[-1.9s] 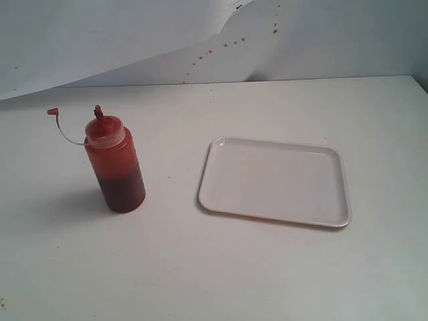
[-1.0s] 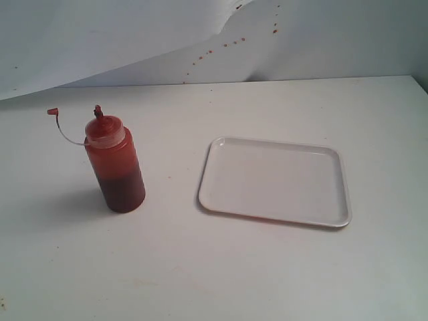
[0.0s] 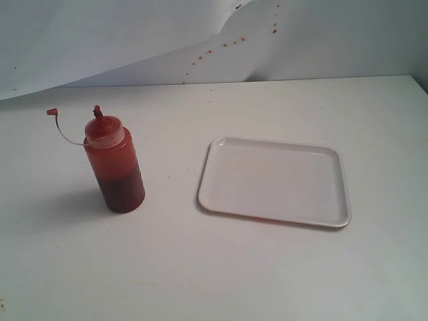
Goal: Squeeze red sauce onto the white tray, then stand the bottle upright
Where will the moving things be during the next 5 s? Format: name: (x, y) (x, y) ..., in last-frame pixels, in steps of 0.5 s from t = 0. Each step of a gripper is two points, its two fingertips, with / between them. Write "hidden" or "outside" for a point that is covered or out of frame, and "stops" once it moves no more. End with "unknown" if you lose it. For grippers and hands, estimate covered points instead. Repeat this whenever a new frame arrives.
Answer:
robot's left gripper: outside (48, 166)/(49, 167) (79, 194)/(80, 195) (99, 211)/(100, 212) (82, 204)/(120, 232) (82, 198)/(124, 227) stops

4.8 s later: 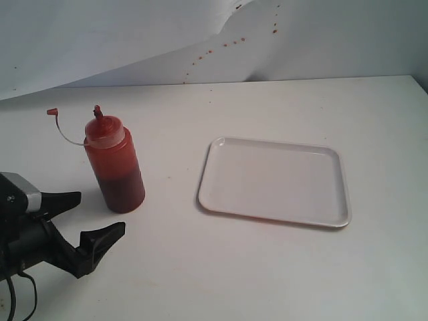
red sauce squeeze bottle: (115, 164) (115, 164) (115, 164) (115, 164) (115, 164) (115, 164) (115, 163) (116, 160) (123, 153) (130, 146) (164, 114)
robot's left gripper: (82, 197)/(124, 227) (84, 189)/(125, 218) (83, 168)/(126, 196) (86, 179)/(127, 202) (111, 178)/(144, 207) (120, 165)/(150, 196) (123, 169)/(147, 193) (125, 172)/(145, 193) (125, 172)/(145, 193) (133, 169)/(152, 192) (159, 122)/(180, 154)

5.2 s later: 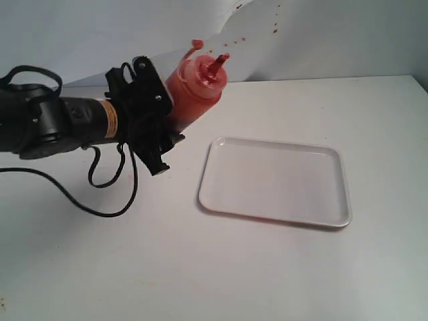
red sauce squeeze bottle: (189, 97) (197, 79) (218, 80) (211, 71) (216, 74) (221, 77) stops
robot's left gripper: (165, 101)/(183, 137) (162, 49)/(164, 93) (187, 36)/(172, 75) (195, 28)/(172, 63) (206, 33)/(180, 65) (213, 36)/(187, 68) stops
robot's right gripper: outside (385, 38)/outside (341, 35)/(402, 24) (270, 86)/(296, 54) (228, 110)/(248, 65) (220, 105)/(235, 77) (219, 107)/(233, 79) (212, 117)/(233, 74) (218, 104)/(231, 76) (218, 105)/(232, 77) (217, 109)/(241, 68)

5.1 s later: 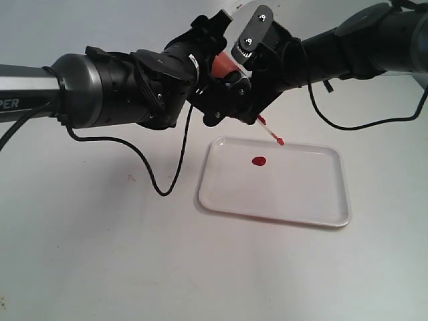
red sauce squeeze bottle: (221, 77) (225, 85) (219, 72) (190, 57) (178, 34) (182, 24) (197, 35) (210, 47) (191, 60) (164, 115) (156, 129)
robot's left gripper: (213, 35)/(187, 67) (200, 43)/(182, 79) (186, 49)/(187, 91) (142, 72)/(165, 111) (127, 25)/(164, 67) (150, 33)/(190, 69) (169, 55)/(206, 91) (179, 69)/(214, 105) (170, 92)/(204, 123) (137, 143)/(169, 170) (120, 170)/(150, 194)
robot's right gripper: (217, 109)/(242, 67) (247, 55)/(282, 10) outside (310, 13)/(345, 1) (282, 47)/(300, 54) (213, 87)/(231, 74) (185, 67)/(205, 39) (181, 65)/(196, 39) (158, 95)/(179, 64) (140, 147)/(158, 120) (129, 166)/(149, 139)

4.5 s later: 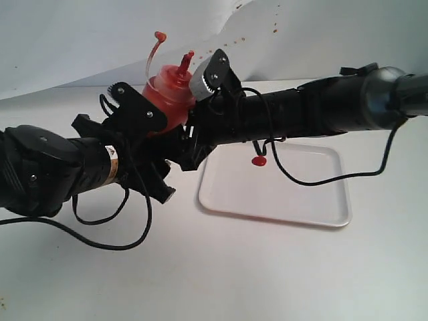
red sauce squeeze bottle: (164, 115) (156, 129) (149, 142) (146, 146) (141, 154) (132, 167) (125, 171) stops
robot's left gripper: (137, 143)/(169, 170) (120, 170)/(150, 194) (122, 174)/(151, 198) (114, 175)/(155, 212) (79, 175)/(122, 218) outside/(56, 151) outside/(52, 147) outside/(24, 138) outside outside outside
robot's right gripper: (140, 147)/(158, 120) (129, 166)/(149, 139) (130, 169)/(150, 143) (136, 167)/(155, 140) (137, 164)/(156, 138) (128, 186)/(147, 160) (117, 193)/(137, 163) (105, 181)/(143, 137) outside outside outside

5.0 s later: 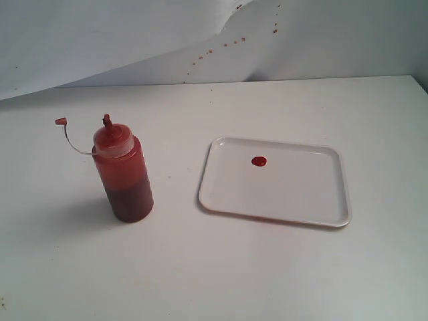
robot's left gripper: outside (9, 69)/(10, 69) (9, 68)/(9, 68) outside outside outside outside outside outside outside outside

